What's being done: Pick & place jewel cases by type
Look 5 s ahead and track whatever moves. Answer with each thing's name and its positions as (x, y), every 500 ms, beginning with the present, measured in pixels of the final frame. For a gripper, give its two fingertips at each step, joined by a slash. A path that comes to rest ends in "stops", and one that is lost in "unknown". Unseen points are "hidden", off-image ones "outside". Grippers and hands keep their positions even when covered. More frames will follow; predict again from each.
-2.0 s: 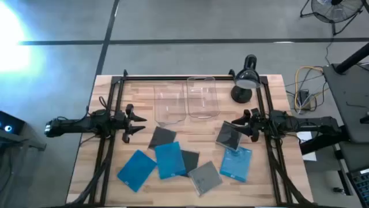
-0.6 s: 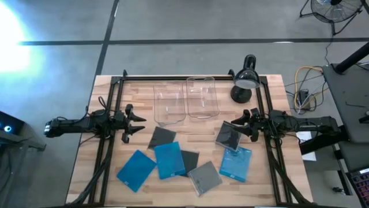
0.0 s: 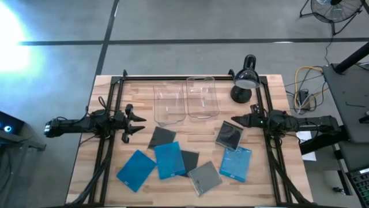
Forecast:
blue plastic disc case: (170, 160) (170, 160) (170, 160) (170, 160) (170, 160) (170, 161) (174, 160) (175, 158) (184, 137) (193, 117) (200, 106)
robot's left gripper: (146, 121)/(146, 127) (146, 121)/(146, 127) (145, 116)/(143, 117) (147, 127)/(147, 127) (146, 146)/(147, 149) (153, 158)/(154, 160) (161, 154)/(163, 157) (160, 152)/(162, 156) (158, 154)/(159, 158) stops
robot's right gripper: (232, 118)/(231, 119) (226, 118)/(224, 121) (204, 141)/(207, 142) (189, 145)/(193, 145) (180, 147)/(184, 145) (173, 152)/(177, 149) (174, 156)/(177, 154) (180, 153)/(181, 153) (207, 107)/(207, 107) (205, 99)/(206, 99) (205, 89)/(209, 88)

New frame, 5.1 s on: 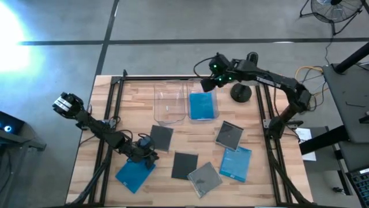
deep blue plastic disc case: (135, 172) (135, 172) (135, 172) (145, 170) (151, 169) (151, 169) (153, 173) (158, 175) (160, 174) (160, 174) (169, 157)
glossy grey jewel case: (205, 179) (205, 179) (205, 179) (205, 179) (205, 179) (205, 179) (204, 178) (204, 173) (205, 170) stops
black jewel case: (184, 166) (184, 166) (184, 166) (184, 166) (184, 166) (184, 166) (184, 164) (184, 160) stops
robot's left gripper: (158, 155)/(160, 158) (132, 147)/(135, 151) (141, 167)/(142, 171) (154, 163)/(155, 167) (143, 159)/(143, 163) (136, 161)/(137, 165) (141, 173)/(141, 177) (146, 176)/(145, 181) stops
robot's right gripper: (205, 87)/(211, 85) (200, 105)/(204, 100) (194, 125)/(196, 119) (186, 132)/(190, 127) (171, 160)/(175, 158) (167, 175)/(172, 174) (163, 173)/(168, 174) (166, 172)/(171, 171) (173, 182)/(178, 179) (168, 183)/(173, 181) (158, 178)/(162, 175)

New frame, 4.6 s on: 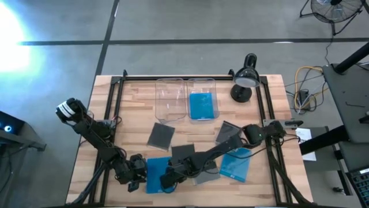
deep blue plastic disc case: (160, 174) (172, 153) (184, 132) (195, 106) (200, 91) (199, 97) (200, 101) (202, 106) stops
robot's left gripper: (146, 178)/(145, 182) (145, 177)/(145, 182) (144, 179)/(143, 183) (144, 176)/(145, 180) (147, 173)/(148, 177) (149, 169)/(150, 172) (149, 167)/(151, 171) (149, 167)/(151, 171) (151, 166)/(152, 169) (156, 167)/(157, 171) (172, 157)/(173, 161)
robot's right gripper: (166, 183)/(171, 181) (158, 179)/(163, 176) (166, 175)/(167, 174) (205, 109)/(206, 109) (205, 101)/(206, 101) (199, 105)/(200, 105) (202, 106)/(204, 106) (208, 106)/(215, 104) (226, 150)/(233, 146) (248, 171)/(257, 171) (250, 173)/(257, 168)

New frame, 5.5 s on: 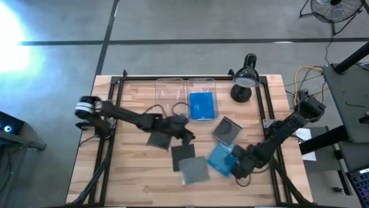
light blue plastic disc case: (225, 158) (210, 148) (211, 150) (212, 153) (214, 159) (216, 163) (214, 163) (212, 159) (209, 135) (207, 111) (205, 92)
glossy grey jewel case: (194, 170) (185, 171) (185, 172) (184, 173) (184, 174) (183, 175) stops
clear-edged black jewel case: (227, 132) (225, 129) (225, 129) (225, 130) (224, 131) (222, 132) (217, 132) (213, 132) stops
robot's left gripper: (194, 134)/(196, 137) (206, 131)/(209, 135) (206, 134)/(209, 138) (203, 149)/(205, 153) (203, 146)/(205, 151) (199, 153)/(200, 158) (200, 158)/(201, 162) (200, 157)/(202, 161) (195, 149)/(197, 153) (178, 132)/(181, 136) (175, 137)/(178, 141)
robot's right gripper: (234, 168)/(239, 162) (233, 171)/(237, 166) (225, 172)/(230, 168) (222, 163)/(228, 162) (225, 168)/(232, 168) (221, 167)/(227, 167) (212, 159)/(217, 159) (212, 164)/(217, 164) (216, 168)/(216, 168) (215, 120)/(215, 119) (205, 96)/(206, 96)

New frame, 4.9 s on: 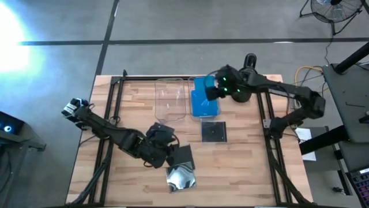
light blue plastic disc case: (205, 91) (204, 97) (203, 102) stops
glossy grey jewel case: (181, 177) (181, 177) (181, 177) (181, 177) (181, 177) (181, 177) (180, 176) (179, 175) (179, 173) (178, 173) (177, 164)
robot's left gripper: (175, 138)/(178, 142) (174, 137)/(178, 141) (168, 135)/(171, 139) (163, 163)/(165, 167) (158, 178)/(161, 181) (166, 182)/(169, 185) (166, 181)/(169, 183) (164, 179)/(167, 183) (164, 176)/(167, 180) (164, 176)/(167, 179) (156, 186)/(158, 190)
robot's right gripper: (208, 96)/(208, 96) (201, 98)/(205, 97) (206, 96)/(212, 91) (202, 146)/(206, 141) (199, 170)/(203, 168) (191, 178)/(196, 175) (187, 179)/(191, 175) (185, 181)/(188, 178) (180, 178)/(184, 175) (183, 176)/(184, 175) (184, 169)/(184, 169)

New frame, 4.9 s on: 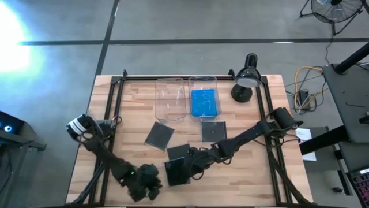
glossy grey jewel case: (177, 172) (174, 131) (172, 105) stops
dark grey jewel case: (159, 136) (159, 136) (159, 136) (159, 136) (159, 136) (159, 136) (160, 136) (164, 139) (168, 141) stops
black jewel case: (180, 158) (180, 158) (180, 158) (180, 158) (180, 158) (180, 158) (180, 158) (185, 160) (189, 162) stops
robot's left gripper: (158, 184)/(160, 188) (157, 186)/(159, 189) (159, 183)/(162, 186) (155, 166)/(158, 168) (143, 132)/(147, 133) (144, 131)/(148, 132) (149, 134)/(152, 135) (153, 139)/(156, 140) (158, 144)/(161, 146) (153, 148)/(156, 150) (153, 148)/(156, 150)
robot's right gripper: (184, 174)/(184, 174) (182, 123)/(182, 123) (175, 106)/(175, 106) (173, 109)/(178, 107) (187, 124)/(191, 118) (179, 152)/(183, 148) (178, 153)/(183, 149) (175, 145)/(180, 142) (174, 145)/(179, 143) (168, 145)/(172, 142) (175, 146)/(180, 142)

